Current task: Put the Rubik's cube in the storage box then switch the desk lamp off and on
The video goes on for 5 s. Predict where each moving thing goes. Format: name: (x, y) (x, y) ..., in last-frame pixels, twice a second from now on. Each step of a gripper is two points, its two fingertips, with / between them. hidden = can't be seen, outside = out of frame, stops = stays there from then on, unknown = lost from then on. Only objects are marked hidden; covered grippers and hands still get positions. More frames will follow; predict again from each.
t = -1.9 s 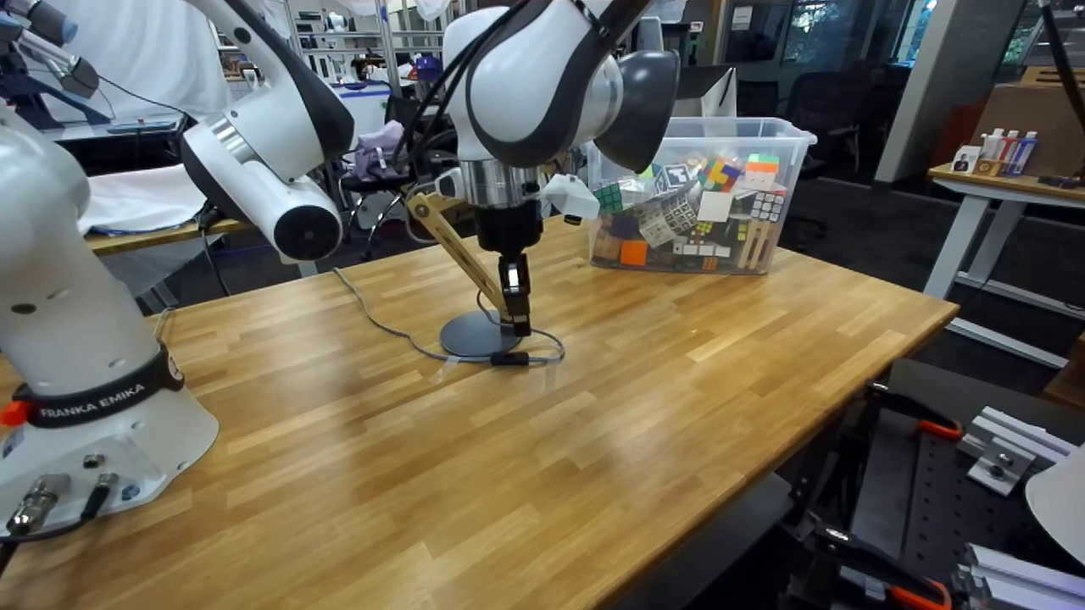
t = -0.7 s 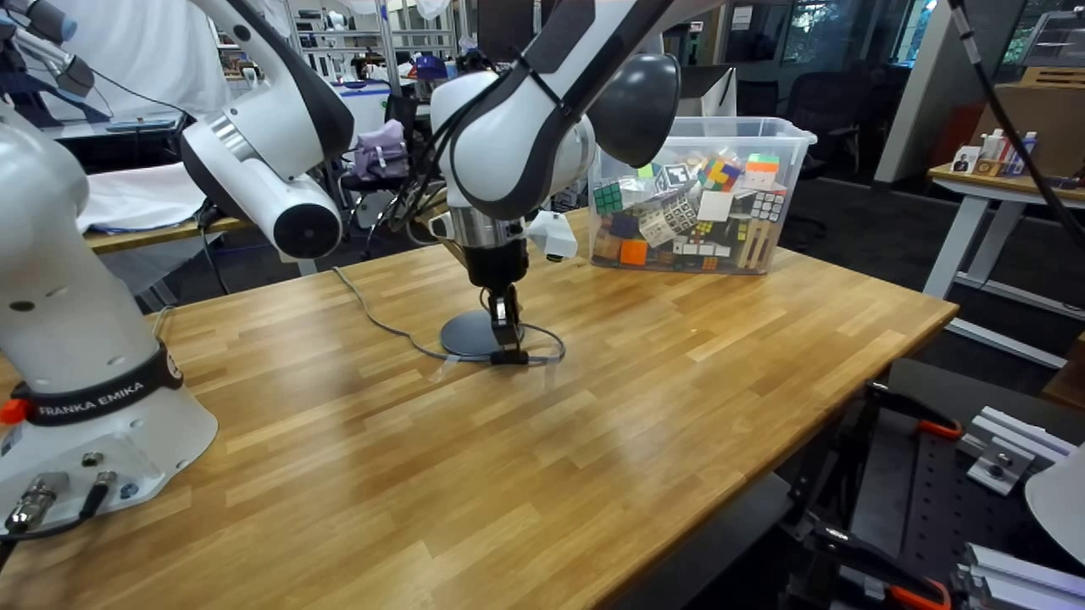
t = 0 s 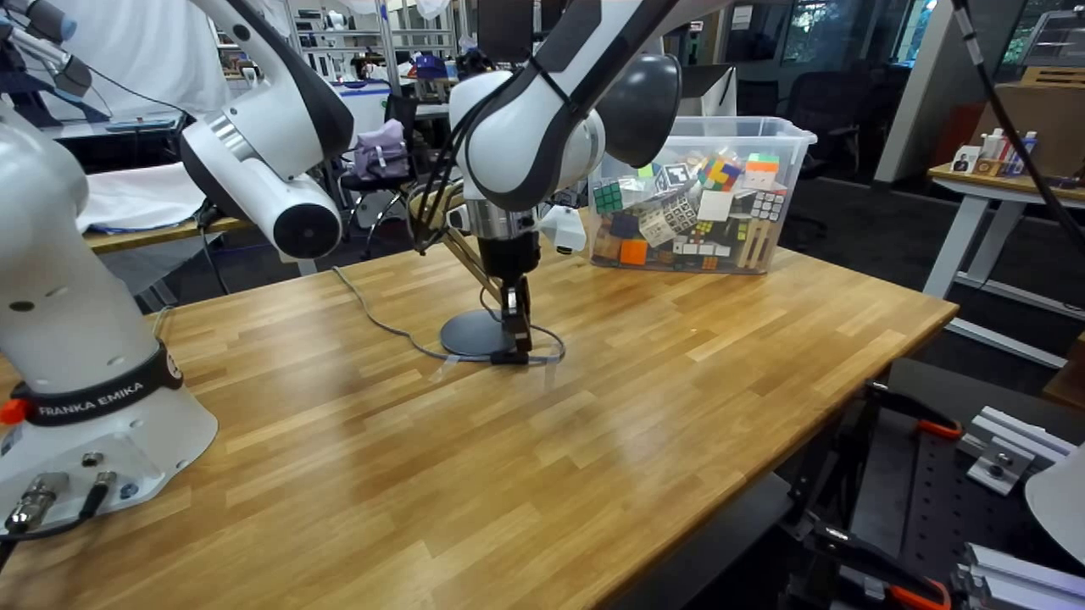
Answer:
gripper: (524, 349)/(524, 349) (519, 343)/(519, 344) (513, 350)/(513, 351) (515, 351)/(515, 352) (515, 350)/(515, 350) (513, 346)/(513, 346) (513, 346)/(513, 346) (513, 346)/(513, 346) (515, 351)/(515, 352) (507, 346)/(507, 346) (499, 349)/(499, 349)

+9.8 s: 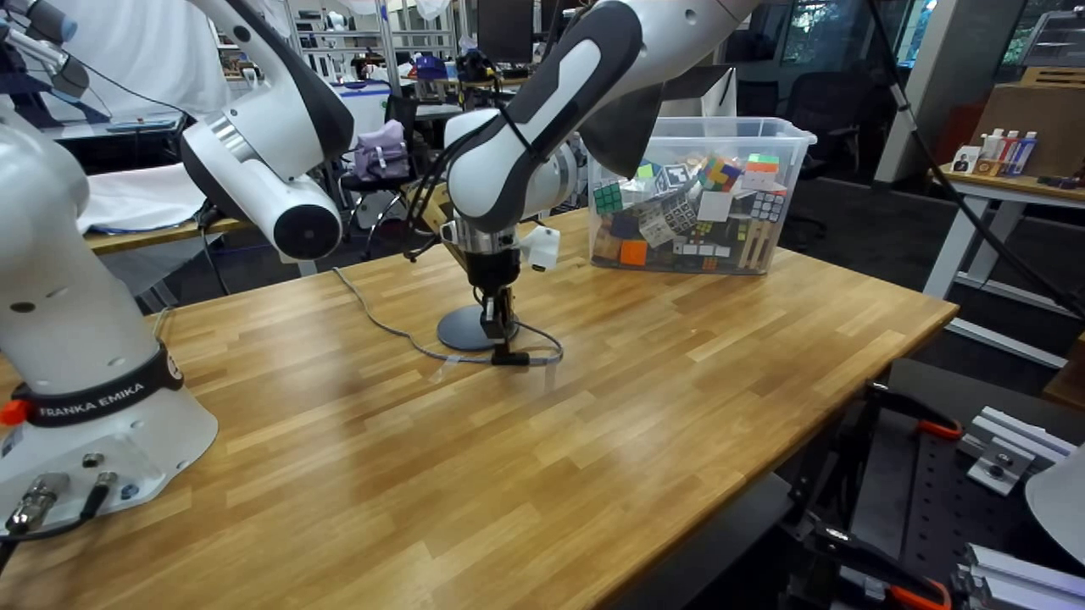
grey and wooden desk lamp: (534, 207) (534, 207) (535, 206) (537, 205) (549, 198) (565, 195) stops
gripper: (503, 353)/(503, 354) (503, 353)/(503, 353) (490, 335)/(490, 335) (495, 331)/(495, 331) (496, 309)/(496, 310) (526, 325)/(526, 325) (535, 332)/(535, 333) (541, 350)/(541, 350) (541, 346)/(541, 347) (541, 346)/(540, 346) (549, 344)/(549, 344)

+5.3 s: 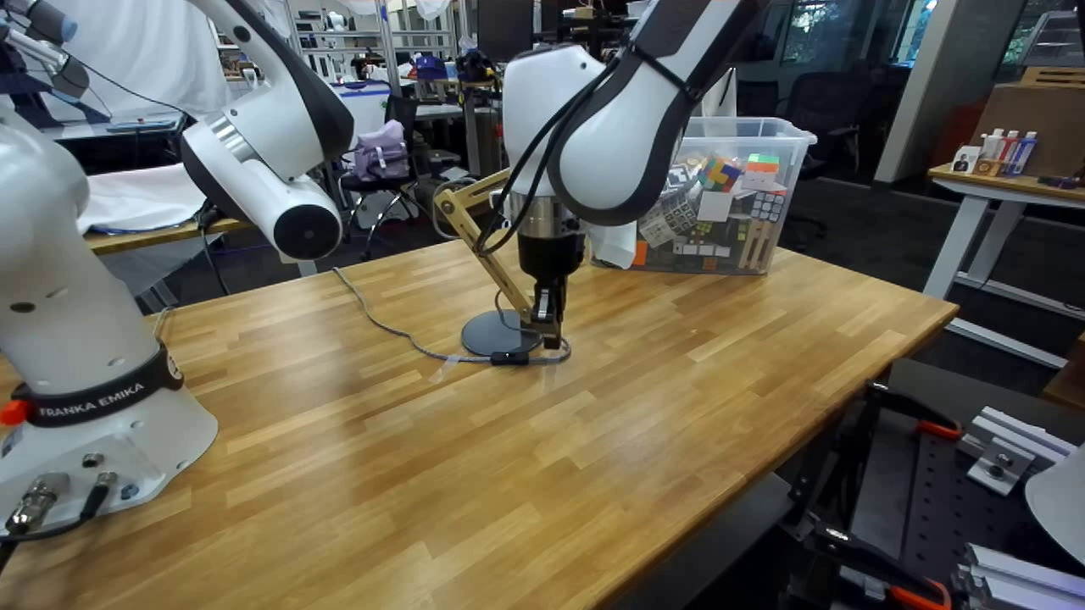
gripper: (551, 345)/(551, 346) (532, 346)/(532, 347) (522, 341)/(522, 342) (517, 343)/(517, 343) (513, 352)/(513, 352) (511, 358)/(511, 358) (514, 356)/(514, 357) (517, 354)/(517, 354) stops

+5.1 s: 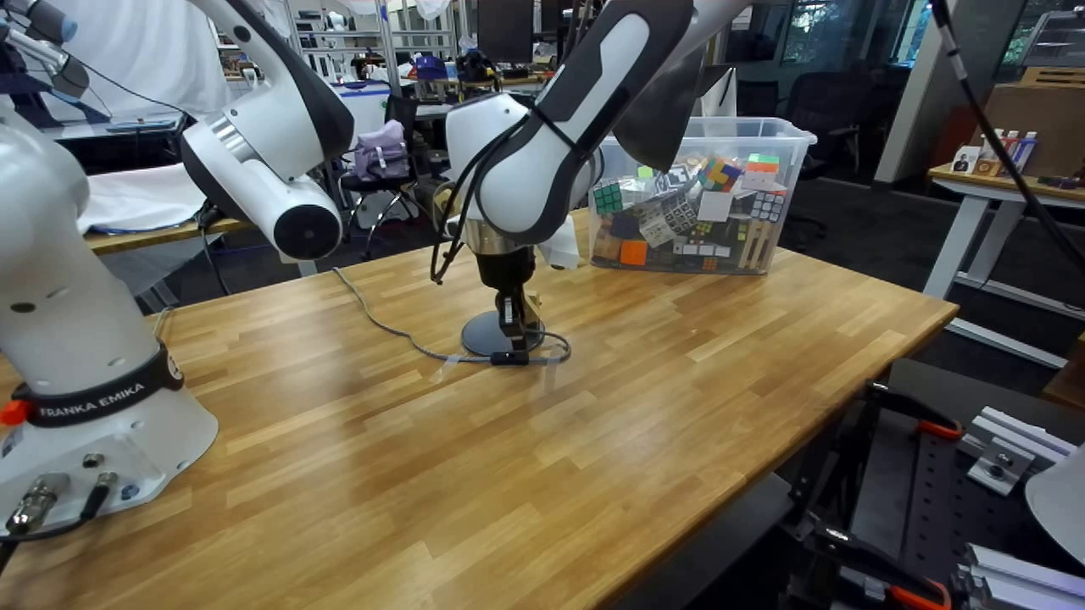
gripper: (519, 346)/(519, 347) (516, 346)/(516, 346) (517, 350)/(517, 351) (517, 356)/(517, 356) (515, 352)/(515, 353) (515, 353)/(515, 353) (518, 353)/(518, 354) (516, 354)/(516, 354) (496, 334)/(496, 334) (484, 334)/(484, 335) (463, 326)/(463, 326)

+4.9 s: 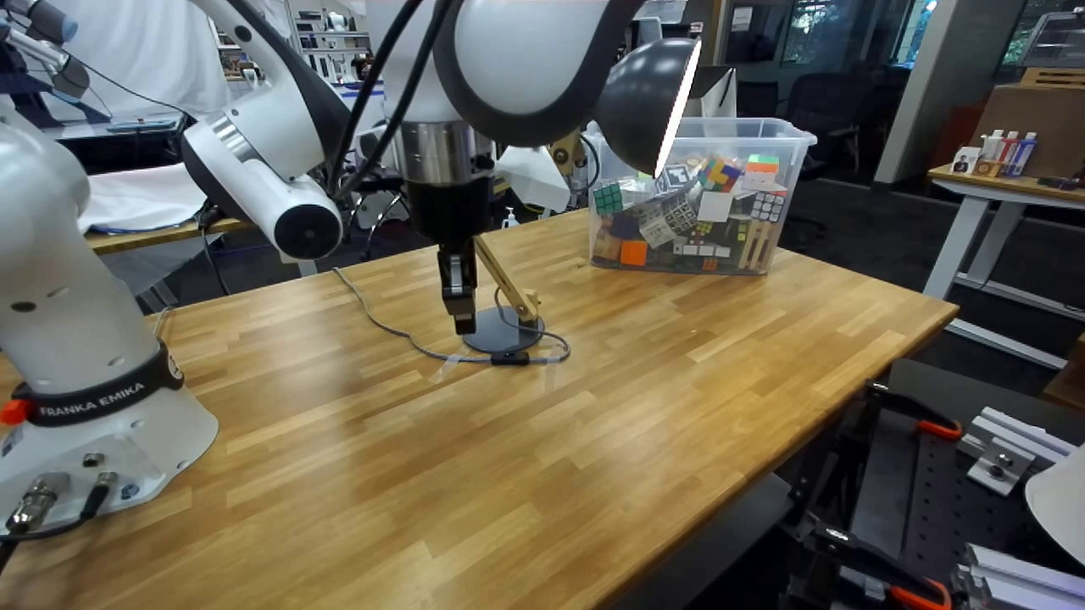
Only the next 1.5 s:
gripper: (465, 329)/(465, 330) (462, 329)/(462, 329) (531, 364)/(531, 365) (678, 411)/(678, 412)

